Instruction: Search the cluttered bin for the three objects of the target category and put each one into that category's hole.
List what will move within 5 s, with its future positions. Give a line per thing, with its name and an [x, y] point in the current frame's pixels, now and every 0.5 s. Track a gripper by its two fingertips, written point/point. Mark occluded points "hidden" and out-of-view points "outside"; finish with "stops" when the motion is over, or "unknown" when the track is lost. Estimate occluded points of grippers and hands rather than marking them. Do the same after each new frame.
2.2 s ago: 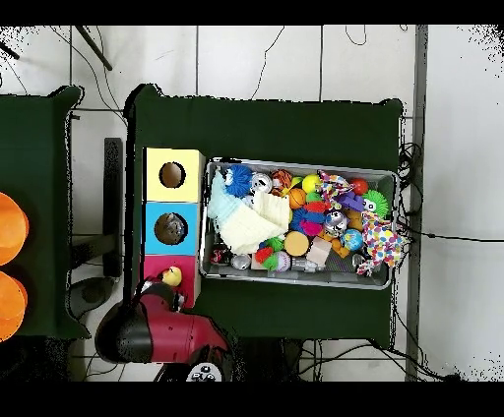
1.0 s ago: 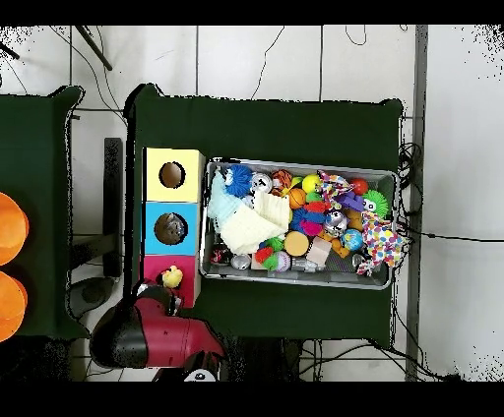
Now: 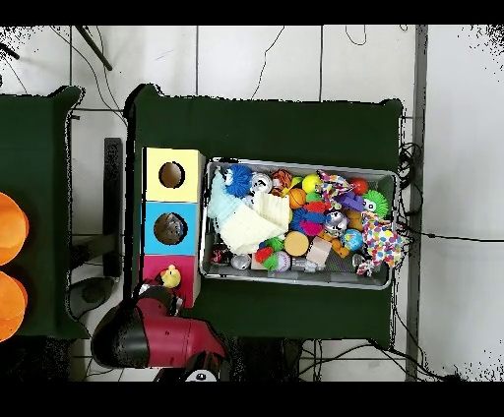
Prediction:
robot gripper: [161, 278]/[172, 286] [161, 278]/[172, 286] [161, 278]/[172, 286] [161, 278]/[172, 286] [160, 278]/[171, 286] [160, 278]/[171, 286] [161, 278]/[172, 286] [158, 279]/[169, 287] [155, 280]/[166, 289] [153, 280]/[169, 292] [150, 279]/[175, 296]

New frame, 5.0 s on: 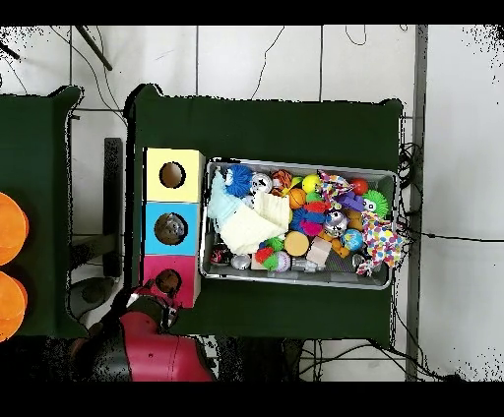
robot gripper: [150, 279]/[175, 296] [150, 279]/[174, 296] [158, 277]/[183, 293] [200, 266]/[225, 280] [254, 251]/[280, 263] [259, 249]/[283, 262] [247, 249]/[269, 261] [241, 238]/[262, 250] [241, 223]/[263, 235] [248, 196]/[269, 209] [257, 165]/[275, 179]

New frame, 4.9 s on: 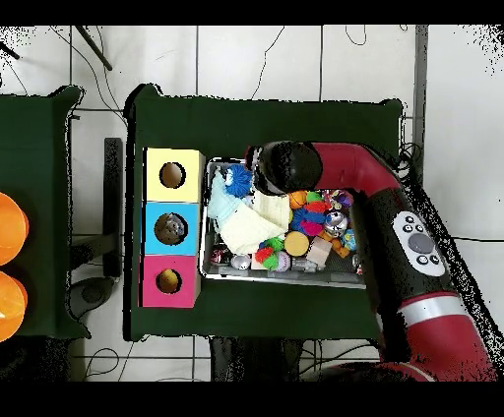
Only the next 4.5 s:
robot gripper: [257, 168]/[276, 182] [256, 153]/[275, 167] [271, 157]/[290, 171] [288, 166]/[307, 180] [284, 172]/[302, 186] [269, 176]/[287, 190] [266, 178]/[283, 192] [268, 181]/[282, 192] [272, 183]/[280, 189] [276, 182]/[283, 187]

